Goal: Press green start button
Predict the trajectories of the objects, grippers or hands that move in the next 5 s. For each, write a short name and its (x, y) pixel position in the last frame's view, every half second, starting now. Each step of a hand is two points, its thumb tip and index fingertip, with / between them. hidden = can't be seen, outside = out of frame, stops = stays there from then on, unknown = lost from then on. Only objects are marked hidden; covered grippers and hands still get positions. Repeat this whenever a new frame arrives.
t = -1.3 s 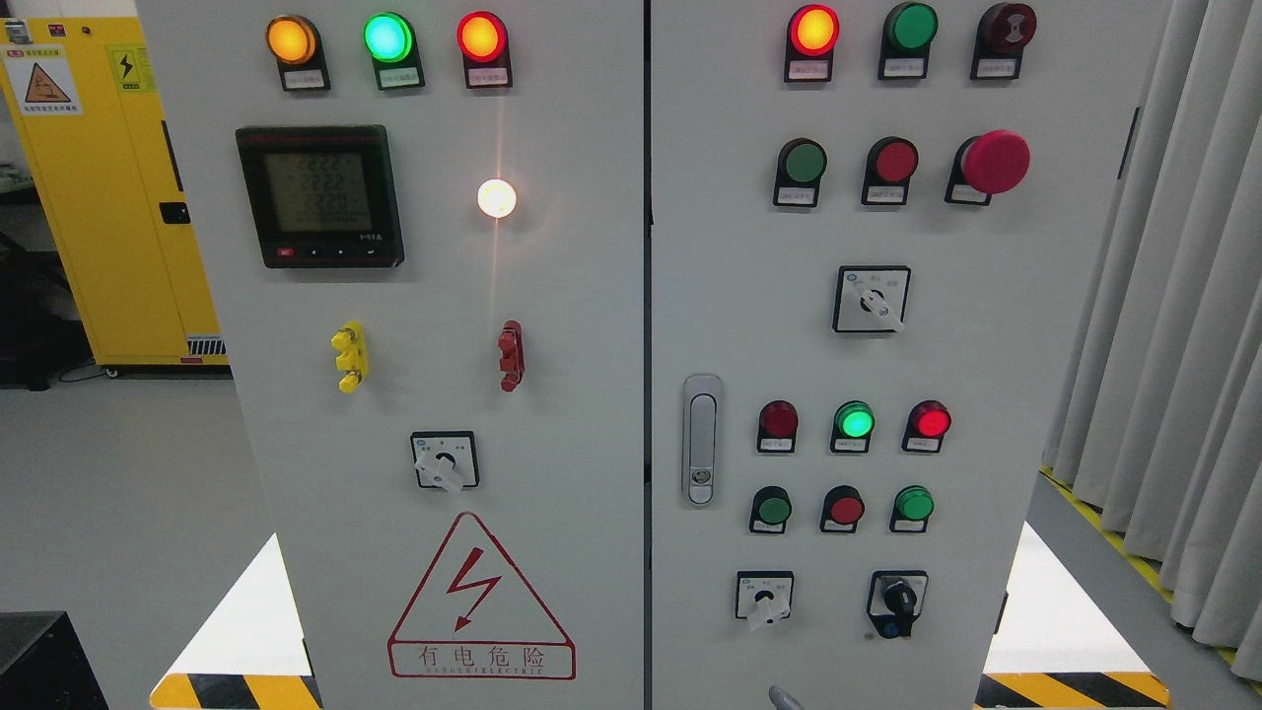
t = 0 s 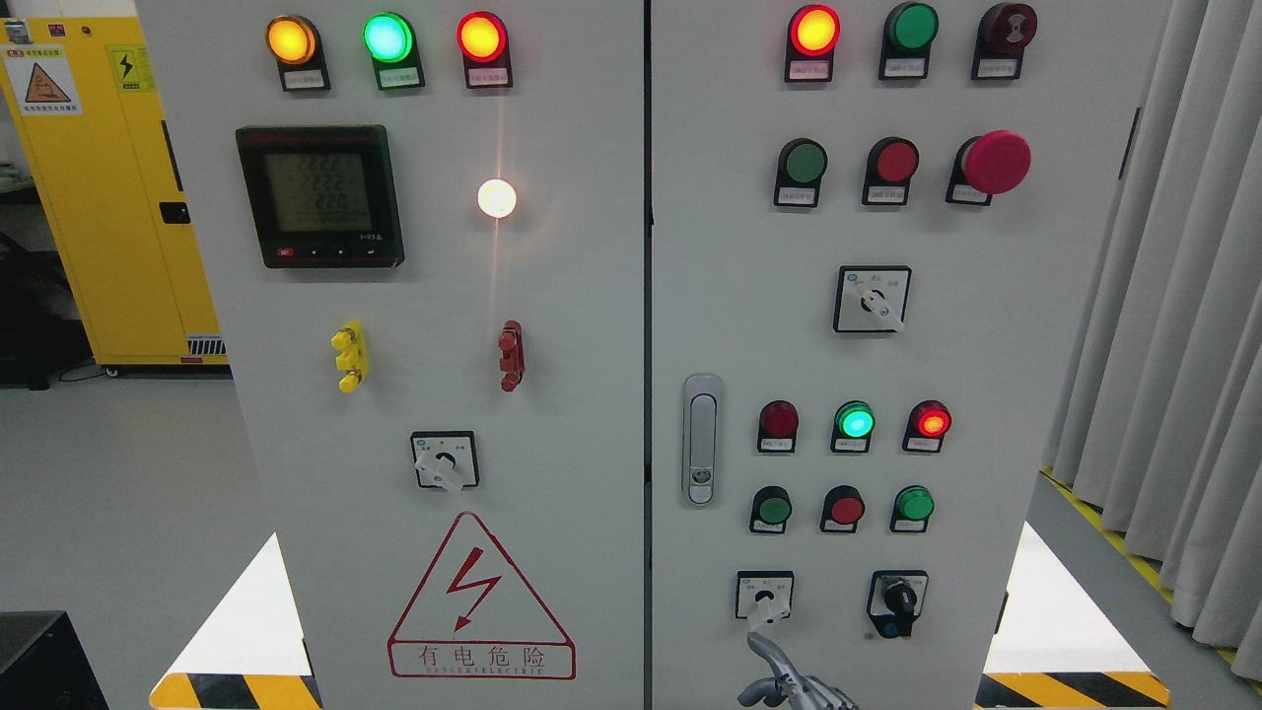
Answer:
gray robot hand: (757, 708)/(751, 637) (761, 686)/(760, 582) (787, 643)/(787, 529) (785, 633)/(785, 521) (779, 631)/(779, 518) (773, 627)/(774, 516) (768, 624)/(769, 516) (766, 621)/(766, 514) (768, 616)/(770, 508) (760, 615)/(768, 503) (745, 618)/(763, 500)

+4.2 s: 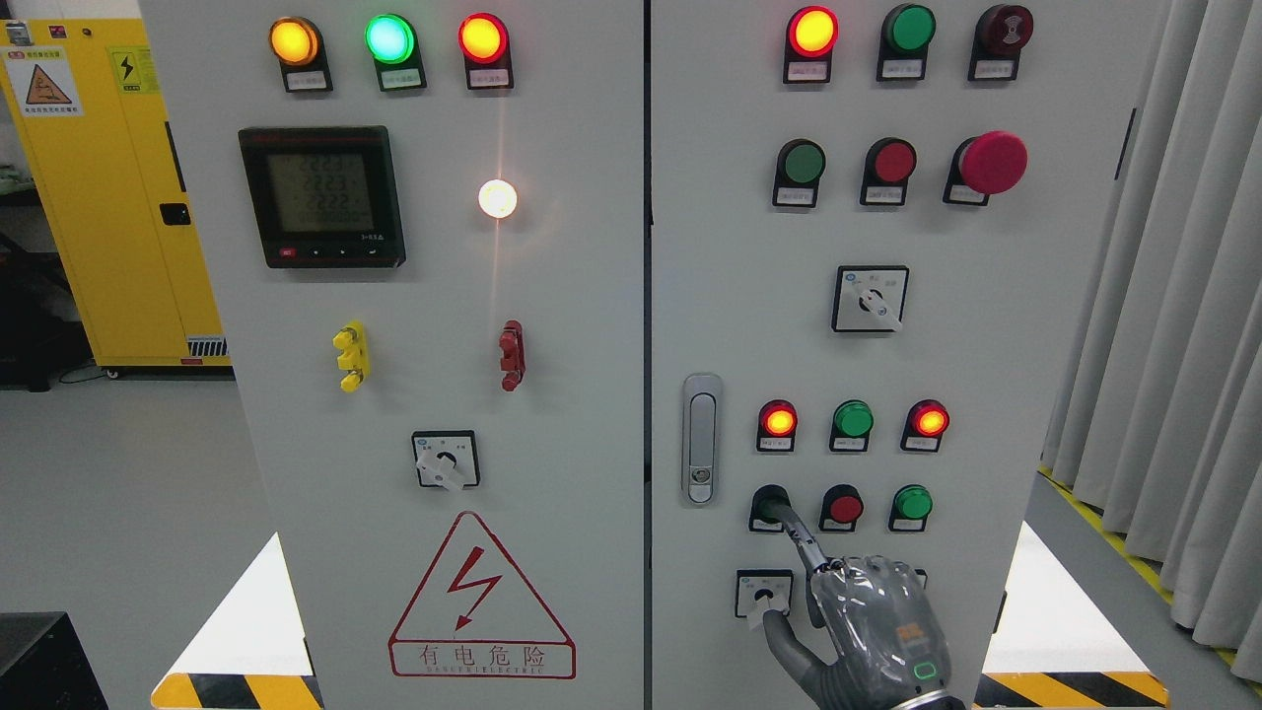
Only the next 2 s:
gray robot hand: (769, 613)/(771, 505) (754, 616)/(766, 502) (739, 619)/(761, 499) (764, 630)/(801, 506) (779, 637)/(824, 511)

